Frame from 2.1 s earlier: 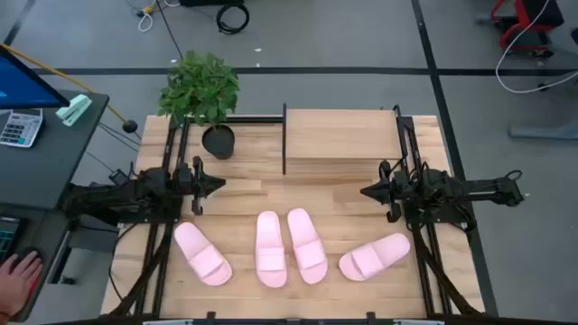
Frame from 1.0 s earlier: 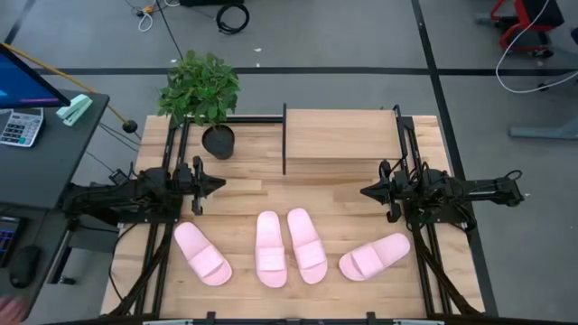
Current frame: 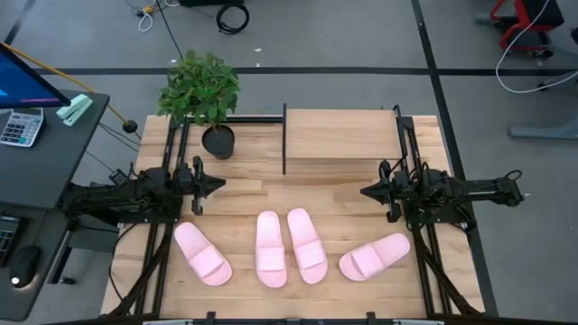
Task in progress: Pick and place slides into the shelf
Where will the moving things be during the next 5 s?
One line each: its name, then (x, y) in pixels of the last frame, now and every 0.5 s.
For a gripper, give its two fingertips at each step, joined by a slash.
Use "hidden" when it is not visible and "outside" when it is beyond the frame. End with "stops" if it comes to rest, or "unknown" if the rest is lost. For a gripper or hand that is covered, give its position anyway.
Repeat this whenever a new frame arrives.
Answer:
robot's left gripper: (226, 181)/(226, 183) (226, 181)/(226, 183) (226, 181)/(226, 183) (226, 181)/(226, 183) (226, 181)/(226, 183) (226, 181)/(226, 183) (226, 181)/(226, 183) (225, 179)/(225, 181) (206, 149)/(206, 150) (202, 148)/(201, 149) (214, 124)/(215, 126)
robot's right gripper: (360, 192)/(360, 191) (360, 192)/(360, 191) (360, 192)/(360, 191) (360, 192)/(360, 191) (360, 192)/(360, 191) (360, 192)/(360, 191) (360, 192)/(360, 191) (361, 191)/(360, 191) (370, 169)/(369, 168) (396, 147)/(396, 147) (426, 117)/(426, 117)

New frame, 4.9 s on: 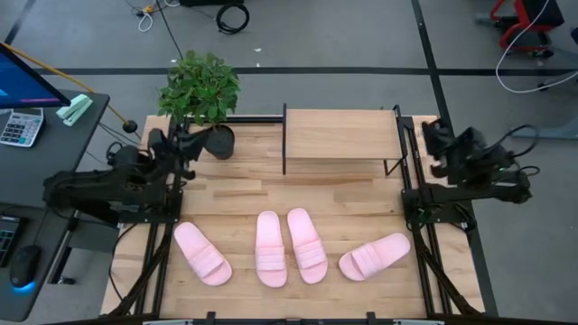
robot's left gripper: (211, 130)/(212, 132) (233, 111)/(234, 114) (240, 88)/(241, 92) (256, 103)/(257, 107) (262, 133)/(261, 140) (270, 166)/(269, 173) (274, 187)/(274, 191) (271, 196)/(271, 199) (269, 198)/(269, 201) (263, 210)/(263, 212) (264, 211)/(264, 213)
robot's right gripper: (423, 122)/(423, 121) (415, 111)/(415, 110) (416, 94)/(416, 93) (354, 103)/(354, 102) (320, 118)/(319, 117) (313, 164)/(313, 163) (319, 193)/(319, 193) (321, 219)/(321, 218) (322, 221)/(322, 220) (316, 239)/(314, 236) (311, 250)/(308, 240)

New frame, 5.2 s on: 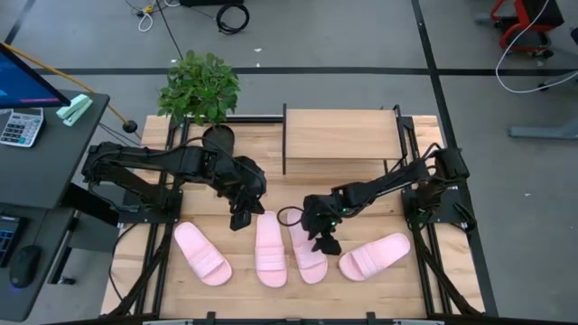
pink slide sandal: (307, 246) (309, 244) (321, 233) (340, 211) (356, 176) (365, 151) (369, 139) (373, 134) (377, 132) stops
robot's left gripper: (263, 212)/(263, 213) (264, 212)/(263, 213) (264, 211)/(264, 212) (266, 210)/(266, 211) (272, 207)/(272, 208) (274, 204)/(274, 205) (277, 193)/(277, 195) (281, 183)/(281, 184) stops
robot's right gripper: (311, 253)/(308, 242) (311, 253)/(311, 251) (325, 243)/(325, 242) (345, 221)/(344, 221) (363, 185)/(362, 184) (367, 160)/(367, 160) (371, 147)/(371, 147) (374, 144)/(374, 144) stops

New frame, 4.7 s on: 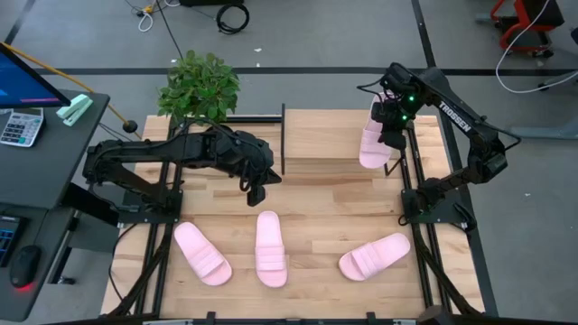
robot's left gripper: (281, 180)/(281, 182) (281, 181)/(281, 181) (281, 180)/(281, 181) (281, 178)/(281, 180) (281, 178)/(281, 179) (281, 177)/(281, 179) (281, 176)/(281, 178) (281, 170)/(281, 173) stops
robot's right gripper: (378, 142)/(378, 142) (378, 142)/(378, 141) (380, 139)/(381, 137) (385, 137)/(385, 131) (387, 136)/(388, 127) (389, 135)/(390, 125) (385, 141)/(386, 131) (381, 158)/(382, 146) (376, 169)/(378, 156) stops

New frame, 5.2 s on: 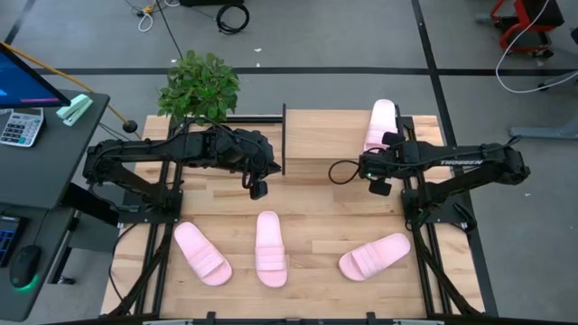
pink slide sandal: (381, 131) (383, 134) (385, 137) (387, 139) stops
robot's left gripper: (280, 168)/(281, 170) (280, 167)/(281, 170) (281, 170)/(282, 172) (282, 171)/(283, 173) (282, 171)/(283, 174) (282, 173)/(283, 175) (282, 177)/(283, 179) (282, 177)/(283, 179) (282, 177)/(282, 179) (256, 202)/(256, 206) (263, 230)/(263, 232)
robot's right gripper: (377, 163)/(378, 160) (384, 161)/(384, 161) (388, 171)/(388, 171) (393, 172)/(393, 172) (393, 176)/(394, 171) (392, 174)/(394, 166) (392, 176)/(394, 168) (387, 173)/(389, 164) (362, 195)/(365, 187) (347, 202)/(349, 194) (343, 217)/(343, 208)

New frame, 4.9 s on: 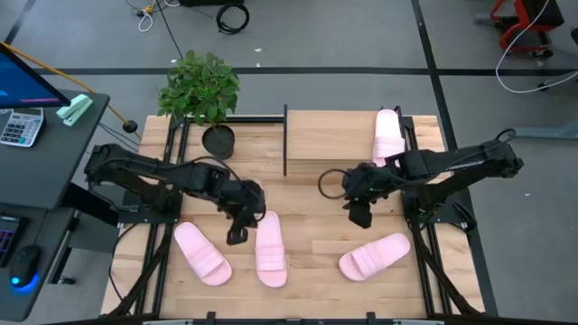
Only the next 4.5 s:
pink slide sandal: (270, 249) (270, 249) (270, 249) (270, 249) (270, 250) (272, 252) (283, 238) (305, 199) (317, 169) (328, 141)
robot's left gripper: (258, 225)/(258, 227) (271, 241)/(272, 246) (271, 246)/(274, 254) (273, 245)/(276, 254) (272, 253)/(273, 259) (274, 258)/(274, 259) (283, 264)/(283, 265) (312, 216)/(312, 217) (317, 178)/(317, 178) (332, 151)/(332, 152)
robot's right gripper: (343, 210)/(344, 201) (346, 230)/(346, 221) (341, 239)/(341, 230) (339, 240)/(338, 231) (337, 235)/(337, 225) (335, 230)/(336, 221) (355, 237)/(353, 229) (374, 235)/(371, 228) (375, 237)/(373, 230) (371, 204)/(371, 197)

